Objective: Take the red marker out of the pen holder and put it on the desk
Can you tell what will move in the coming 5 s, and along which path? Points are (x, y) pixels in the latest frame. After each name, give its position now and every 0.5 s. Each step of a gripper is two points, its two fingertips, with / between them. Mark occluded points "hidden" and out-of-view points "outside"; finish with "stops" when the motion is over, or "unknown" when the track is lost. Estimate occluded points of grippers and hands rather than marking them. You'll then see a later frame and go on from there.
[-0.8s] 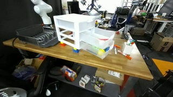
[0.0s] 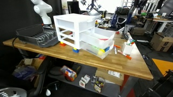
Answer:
gripper: (157, 9)/(140, 14) (158, 15)/(140, 19) (153, 22)/(136, 25) (144, 35)/(130, 35) (144, 36)/(130, 34) (139, 43)/(128, 40) (138, 45)/(127, 42) (138, 44)/(128, 41) (136, 44)/(127, 41) (133, 43)/(129, 42) (132, 43)/(130, 42)

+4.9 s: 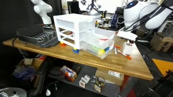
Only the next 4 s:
red marker: (128, 48) (128, 39) (128, 33) (129, 39) (130, 52) (128, 56) (127, 59) (125, 60) (126, 61)
gripper: (132, 43)/(130, 42) (131, 37)/(129, 36) (133, 25)/(131, 24) (133, 35)/(131, 34) (137, 50)/(135, 49) (137, 56)/(135, 55) (134, 57)/(132, 55) (135, 55)/(131, 50) (136, 55)/(131, 49)

